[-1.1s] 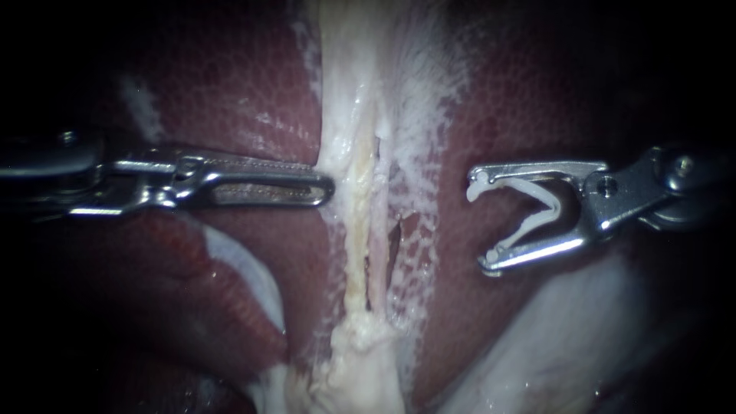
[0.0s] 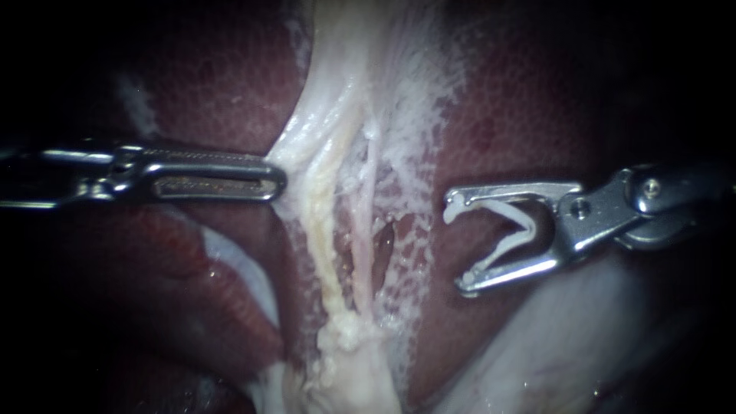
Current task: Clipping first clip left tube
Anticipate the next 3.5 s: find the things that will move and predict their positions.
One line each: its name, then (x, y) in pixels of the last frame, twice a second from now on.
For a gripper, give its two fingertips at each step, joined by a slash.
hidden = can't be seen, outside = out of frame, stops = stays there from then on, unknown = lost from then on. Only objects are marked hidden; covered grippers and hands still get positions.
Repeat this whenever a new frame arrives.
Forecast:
white surgical clip: (491, 238) (437, 268) (393, 291) (376, 305) (359, 321) (338, 334) (325, 331) (323, 330)
left gripper: (285, 182)/(278, 173) (281, 186)/(274, 177) (281, 193)/(274, 184) (283, 197)/(276, 188) (283, 198)/(276, 189) stops
right gripper: (446, 195)/(458, 290) (396, 227)/(406, 316) (354, 254)/(360, 337) (341, 270)/(344, 350) (324, 289)/(326, 367) (302, 303)/(308, 380) (290, 304)/(299, 374) (286, 318)/(290, 354)

